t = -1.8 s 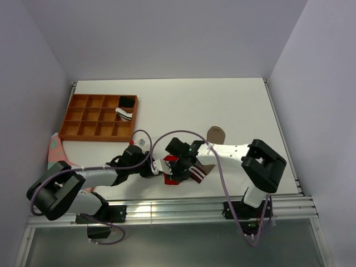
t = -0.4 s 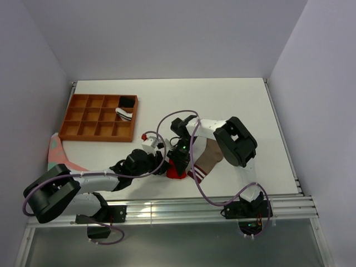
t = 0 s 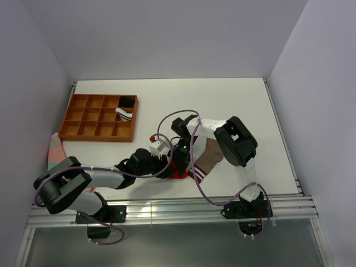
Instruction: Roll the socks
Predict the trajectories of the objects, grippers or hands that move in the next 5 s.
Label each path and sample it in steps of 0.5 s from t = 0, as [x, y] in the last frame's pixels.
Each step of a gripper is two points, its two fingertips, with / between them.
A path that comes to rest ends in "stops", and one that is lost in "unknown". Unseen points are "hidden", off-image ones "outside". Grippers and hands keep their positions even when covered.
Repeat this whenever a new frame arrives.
red sock: [177, 168] [179, 168] [181, 167] [183, 164] [187, 162] [190, 160] [192, 159] stops
brown sock with striped cuff: [209, 155] [209, 155] [210, 155] [211, 154] [211, 154] [212, 154] [213, 154] [218, 154] [224, 152] stops
robot's left gripper: [170, 168]/[175, 171] [174, 169]/[176, 170] [178, 170]/[179, 170] [180, 168]/[181, 168] [183, 166]/[184, 166] [185, 165]/[186, 165] [188, 163]/[189, 163] [188, 163]/[189, 163] [188, 163]/[189, 163] [188, 164]/[189, 164] [190, 166]/[191, 166]
robot's right gripper: [180, 175]/[180, 174] [181, 175]/[181, 174] [183, 175]/[185, 173] [186, 171]/[188, 168] [190, 166]/[193, 162] [193, 163]/[197, 158] [197, 159]/[202, 154] [206, 160]/[211, 156] [213, 155]/[219, 151] [210, 156]/[213, 149] [202, 169]/[202, 159]

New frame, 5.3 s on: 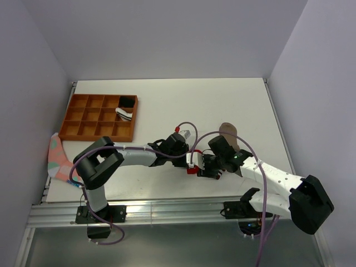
red sock: [194, 161] [194, 162] [194, 162] [192, 161] [191, 161] [192, 161] [189, 162] [181, 164] [174, 166] [170, 168] [169, 169]
robot's left gripper: [191, 166]/[192, 166] [191, 166]/[192, 166] [191, 166]/[192, 166] [183, 163]/[186, 163] [177, 155]/[181, 155] [184, 153]/[188, 153] [184, 153]/[184, 153] [169, 158]/[169, 158] [165, 159]/[165, 159] [160, 162]/[160, 162] [158, 164]/[158, 164]
robot's right gripper: [201, 175]/[200, 165] [199, 172]/[198, 163] [197, 169]/[197, 167] [196, 168]/[196, 166] [195, 167]/[195, 165] [195, 167]/[195, 165] [195, 167]/[195, 165] [185, 169]/[185, 167] [178, 172]/[178, 171] [174, 174]/[174, 173] [172, 174]/[172, 174]

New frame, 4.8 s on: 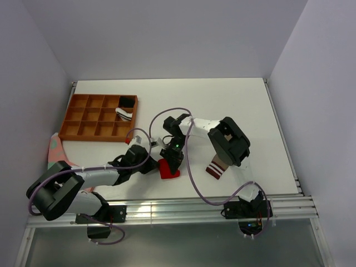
robot's left gripper: [159, 164]/[159, 164] [158, 164]/[158, 164] [152, 162]/[155, 161] [161, 163]/[165, 163] [164, 169]/[169, 170] [165, 171]/[170, 172] [166, 172]/[169, 172] [168, 171]/[168, 171] stops
robot's right gripper: [172, 174]/[173, 173] [172, 175]/[172, 174] [172, 176]/[173, 175] [173, 177]/[174, 177] [174, 177]/[174, 177] [174, 177]/[174, 177] [174, 177]/[174, 177] [174, 177]/[174, 177] [173, 176]/[175, 174] [177, 167]/[180, 163] [188, 158]/[191, 153]

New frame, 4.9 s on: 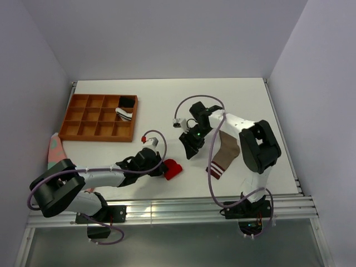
robot's left gripper: [167, 169]/[167, 169] [170, 169]/[170, 169] [173, 169]/[173, 169] [174, 169]/[174, 169] [174, 169]/[174, 169] [174, 169]/[174, 169] [173, 168]/[173, 168] [168, 167]/[168, 167] [162, 164]/[163, 164] [159, 171]/[164, 169] [165, 173]/[171, 170]
robot's right gripper: [187, 158]/[190, 154] [191, 165]/[192, 157] [184, 177]/[183, 167] [181, 177]/[179, 168] [182, 177]/[180, 168] [180, 175]/[179, 170] [178, 176]/[177, 174] [176, 175]/[175, 173] [176, 177]/[175, 175] [179, 168]/[180, 167] [179, 168]/[180, 167]

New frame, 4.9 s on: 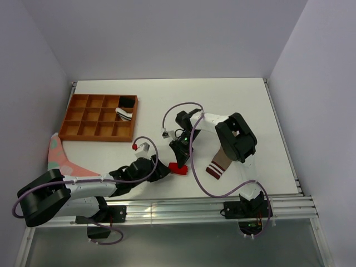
red sock: [178, 169] [177, 169] [176, 170] [175, 169] [176, 167] [174, 162] [173, 157] [167, 155] [164, 156] [158, 153] [156, 144]
robot's left gripper: [164, 172]/[170, 169] [168, 175]/[174, 171] [170, 172]/[175, 167] [170, 169]/[174, 164] [171, 166]/[175, 161] [173, 163]/[176, 156] [172, 158]/[173, 151] [162, 148]/[163, 141] [161, 145]/[161, 142] [156, 144]/[156, 141] [152, 129]/[153, 128]
robot's right gripper: [179, 168]/[180, 167] [178, 169]/[178, 169] [177, 169]/[177, 169] [175, 168]/[176, 168] [176, 166]/[176, 166] [176, 162]/[176, 162] [174, 157]/[174, 156] [166, 152]/[166, 152] [163, 155]/[163, 155] [162, 143]/[166, 142] [160, 134]/[162, 133]

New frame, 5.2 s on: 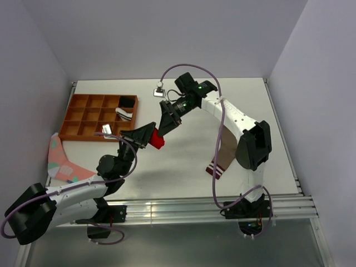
red sock: [156, 139] [156, 138] [156, 138] [156, 139] [154, 139] [154, 136] [154, 135] [153, 134] [148, 132] [128, 122] [122, 122]
robot's left gripper: [154, 122]/[154, 122] [154, 121]/[154, 121] [154, 121]/[154, 121] [154, 122]/[155, 122] [149, 123]/[150, 122] [145, 125]/[147, 124] [149, 128]/[151, 127] [152, 129]/[153, 128] [146, 127]/[147, 126] [120, 118]/[122, 116] [116, 120]/[118, 117]
robot's right gripper: [157, 136]/[159, 136] [156, 137]/[157, 138] [155, 140]/[156, 140] [156, 142]/[156, 142] [155, 142]/[155, 141] [155, 139]/[155, 139] [155, 138]/[156, 138] [156, 139]/[157, 138] [159, 135]/[164, 131] [176, 124]/[183, 120] [182, 131]/[189, 126]

